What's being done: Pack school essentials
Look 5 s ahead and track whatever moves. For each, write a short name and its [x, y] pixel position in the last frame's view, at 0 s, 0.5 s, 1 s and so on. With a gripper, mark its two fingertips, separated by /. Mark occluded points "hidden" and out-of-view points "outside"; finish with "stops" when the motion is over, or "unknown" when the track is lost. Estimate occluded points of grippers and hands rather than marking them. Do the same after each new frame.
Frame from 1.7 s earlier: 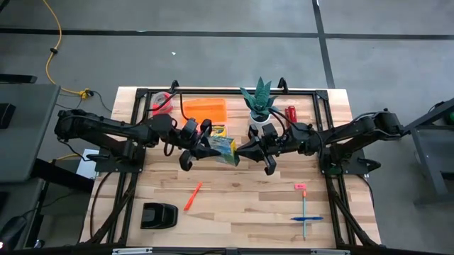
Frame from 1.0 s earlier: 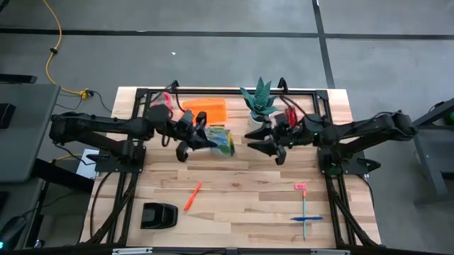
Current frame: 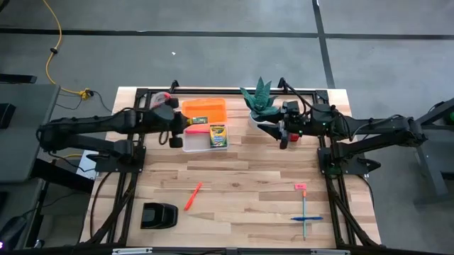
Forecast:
yellow and green crayon box: [196, 121] hidden hidden hidden hidden hidden hidden [199, 141] stops
robot's left gripper: [191, 121]/[191, 124] [189, 132]/[190, 135] [191, 133]/[191, 136] [196, 133]/[196, 136] [193, 132]/[193, 135] [193, 132]/[193, 135] [194, 130]/[195, 140] [201, 128]/[202, 138] [204, 120]/[204, 132] [180, 120]/[177, 131] [180, 118]/[177, 129]

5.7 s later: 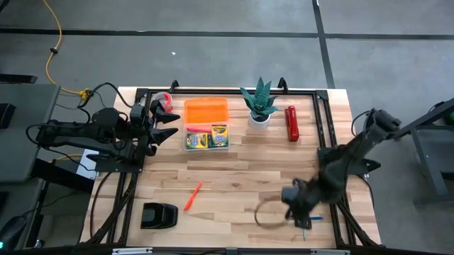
blue pen: [307, 219] hidden hidden hidden hidden [265, 171] [249, 149] [237, 141] [228, 139] [228, 138] [226, 135]
robot's left gripper: [180, 117]/[178, 129] [180, 117]/[178, 129] [180, 117]/[178, 129] [180, 117]/[178, 129] [180, 117]/[178, 129] [180, 117]/[178, 129] [196, 129]/[194, 140] [200, 129]/[199, 140] [223, 140]/[223, 151] [233, 140]/[233, 149] [233, 143]/[233, 144]
robot's right gripper: [292, 217]/[291, 207] [304, 227]/[304, 217] [301, 224]/[301, 215] [301, 221]/[301, 218] [302, 222]/[302, 220] [269, 184]/[269, 182] [242, 143]/[242, 141] [238, 141]/[238, 139] [225, 137]/[225, 136] stops

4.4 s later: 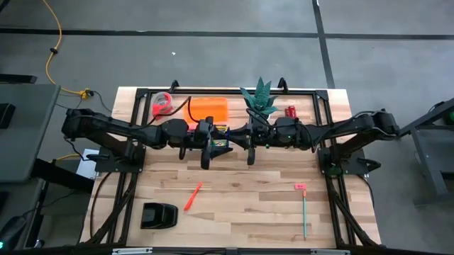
blue pen: [228, 138] [227, 137] [216, 128] [189, 117] [193, 118] [196, 119] [198, 123] [197, 127] stops
robot's left gripper: [233, 139]/[233, 149] [233, 144]/[233, 145] [223, 130]/[223, 131] [195, 124]/[195, 125] [194, 126]/[194, 127] [200, 121]/[200, 122] [194, 127]/[194, 128] [194, 128]/[194, 130] [195, 125]/[195, 130] [206, 107]/[207, 114] [190, 113]/[189, 121]
robot's right gripper: [225, 136]/[225, 135] [225, 136]/[225, 135] [236, 136]/[237, 127] [246, 137]/[248, 127] stops

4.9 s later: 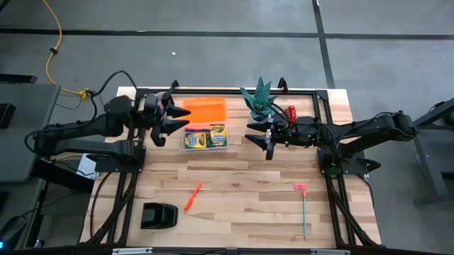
teal pencil with orange eraser: [304, 215] [304, 215] [304, 215] [304, 215] [304, 215] [303, 215] [295, 211] [269, 185] [243, 152] [240, 143] [233, 137]
robot's left gripper: [191, 113]/[189, 121] [189, 112]/[188, 121] [189, 112]/[188, 120] [189, 110]/[189, 118] [189, 110]/[189, 118] [189, 110]/[189, 118] [189, 110]/[189, 118] [189, 110]/[189, 118] [194, 122]/[193, 130] [198, 127]/[196, 135] [210, 133]/[210, 141]
robot's right gripper: [245, 135]/[247, 127] [245, 136]/[246, 127] [250, 161]/[250, 155] [296, 205]/[304, 201] [301, 213]/[310, 211] [303, 212]/[305, 212] [303, 212]/[303, 211] [264, 187]/[264, 187] [241, 148]/[241, 148] [240, 142]/[240, 142] [233, 139]/[233, 139]

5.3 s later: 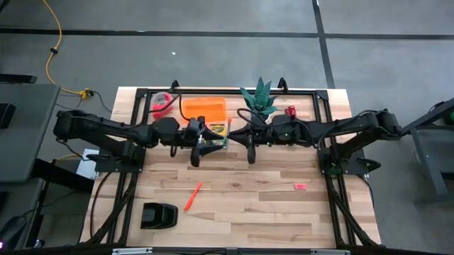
teal pencil with orange eraser: [228, 134] [228, 132] [228, 132] [210, 123] [191, 118] [189, 119] [196, 120] [199, 124] [202, 128] stops
robot's left gripper: [224, 138]/[223, 146] [234, 138]/[234, 145] [230, 139]/[230, 140] [218, 128]/[218, 128] [190, 123]/[190, 123] [192, 124]/[192, 124] [195, 121]/[195, 121] [201, 126]/[201, 126] [199, 124]/[199, 125] [199, 123]/[200, 126] [209, 116]/[211, 123]
robot's right gripper: [228, 136]/[228, 136] [227, 135]/[227, 135] [228, 136]/[228, 136] [236, 136]/[237, 129] [256, 131]/[258, 122] [256, 135]/[257, 125] stops

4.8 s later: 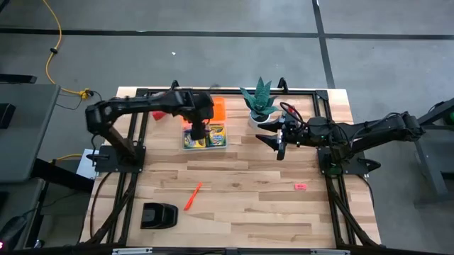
orange pen: [193, 196] [193, 196] [193, 196] [193, 196] [193, 196] [193, 196] [192, 195] [191, 189] [200, 172] [200, 155] [192, 138]
robot's left gripper: [202, 120]/[203, 126] [203, 113]/[203, 121] [191, 116]/[191, 124] [191, 115]/[191, 124] [201, 141]/[202, 148] [195, 179]/[199, 185] [195, 185]/[200, 190] [197, 185]/[197, 186] [206, 177]/[206, 178] [209, 138]/[209, 138] [192, 130]/[192, 131]

